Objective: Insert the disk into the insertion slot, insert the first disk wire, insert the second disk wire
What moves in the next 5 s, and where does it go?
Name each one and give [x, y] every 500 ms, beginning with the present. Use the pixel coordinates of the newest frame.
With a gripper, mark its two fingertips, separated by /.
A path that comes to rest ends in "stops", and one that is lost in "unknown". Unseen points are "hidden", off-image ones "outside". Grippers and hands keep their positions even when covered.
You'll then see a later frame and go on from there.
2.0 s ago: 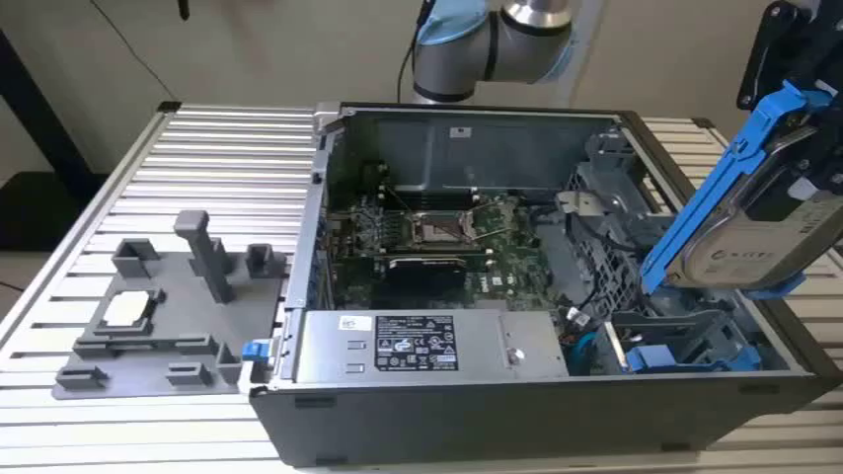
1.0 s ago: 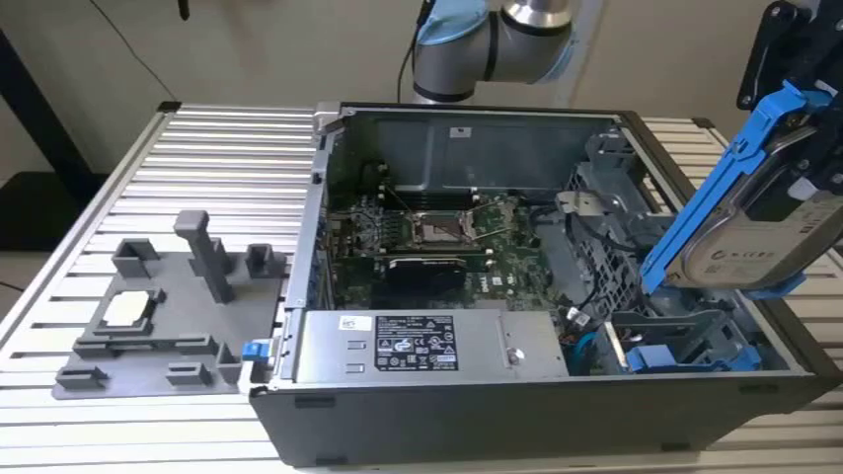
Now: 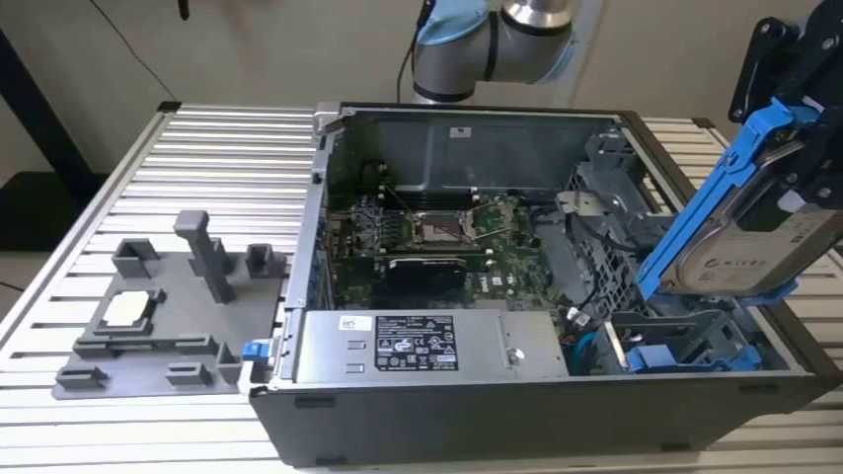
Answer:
hard disk in blue caddy: [764, 213] [759, 221] [754, 228] [752, 231] [750, 233] [747, 235] [742, 241] [737, 247] [731, 254] [724, 262] [720, 269]
gripper: [730, 203]/[751, 228] [725, 210]/[746, 234] [722, 216]/[742, 240] [719, 220]/[738, 245] [719, 221]/[738, 245] [717, 223]/[736, 247] [713, 226]/[732, 251] [709, 232]/[727, 256] [702, 239]/[720, 263] [698, 247]/[714, 271] [695, 255]/[711, 279]

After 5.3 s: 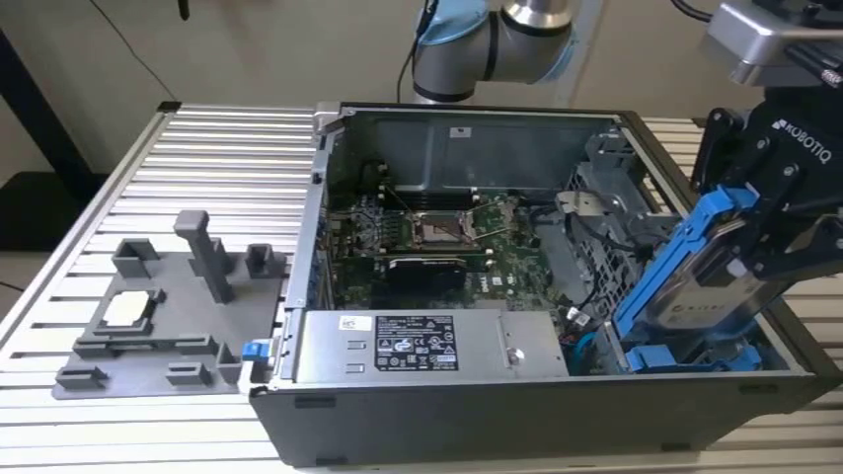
hard disk in blue caddy: [717, 273] [712, 279] [707, 286] [701, 293] [695, 300] [691, 304] [690, 304] [689, 306] stops
gripper: [693, 258]/[709, 283] [691, 264]/[706, 288] [686, 270]/[702, 294] [681, 278]/[696, 301] [675, 285]/[690, 308] stops

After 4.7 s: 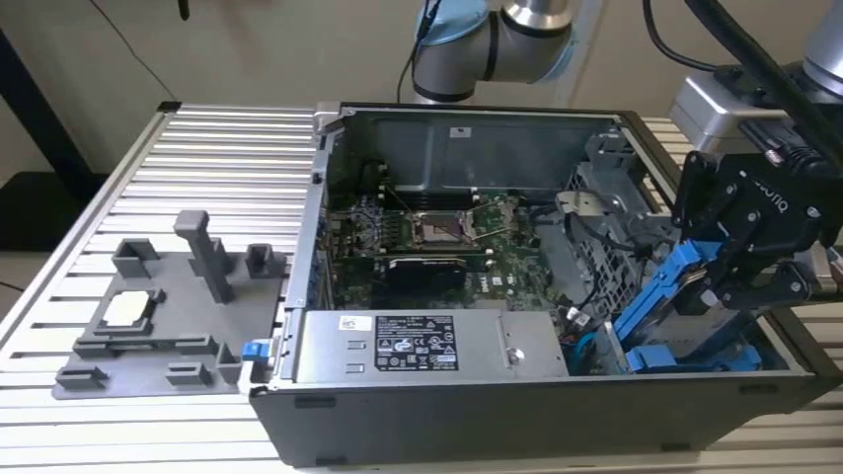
hard disk in blue caddy: [685, 311] [683, 310] [671, 329] [652, 362] stops
gripper: [674, 287]/[688, 310] [672, 285]/[685, 308] [671, 283]/[684, 307] [668, 278]/[686, 309] [670, 271]/[692, 309] [676, 269]/[699, 307] [685, 267]/[708, 304] [697, 267]/[721, 304] [708, 267]/[733, 304] [718, 267]/[743, 304] [720, 265]/[745, 302]

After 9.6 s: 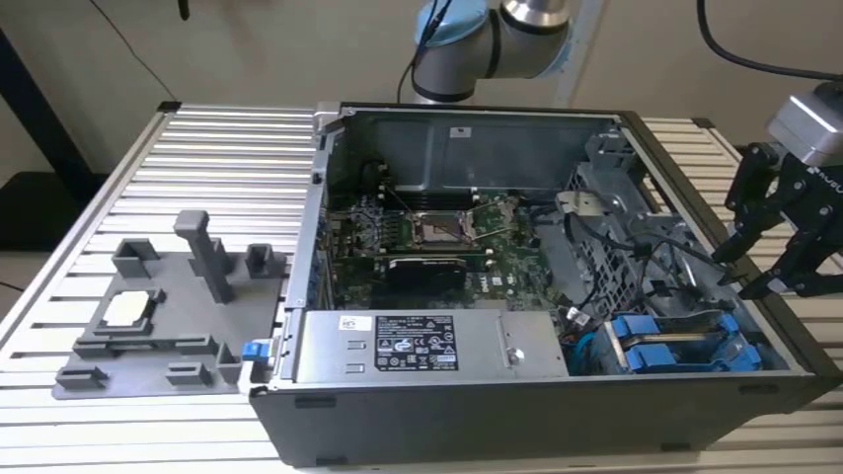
gripper: [723, 260]/[749, 295] [727, 267]/[742, 288] [731, 273]/[738, 282] [731, 273]/[738, 282] [726, 273]/[733, 282] [717, 274]/[724, 282] [705, 275]/[712, 283] [696, 277]/[702, 286] stops

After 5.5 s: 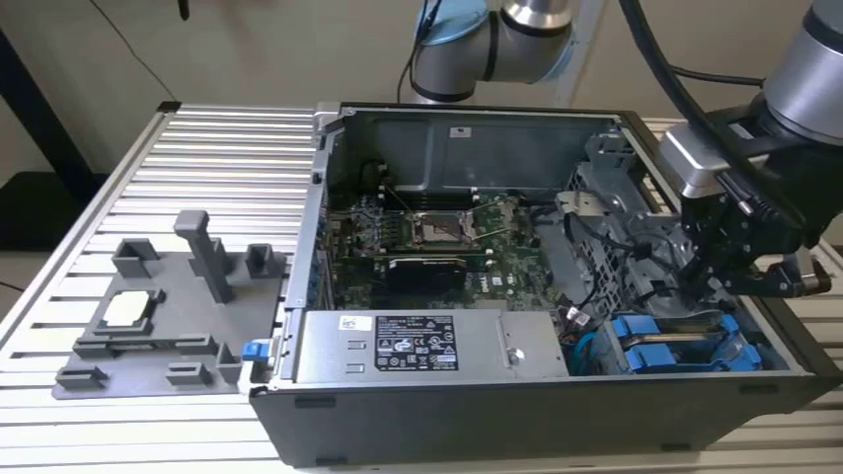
gripper: [692, 282]/[698, 291] [698, 293]/[704, 302] [698, 299]/[704, 308] [701, 302]/[707, 311] stops

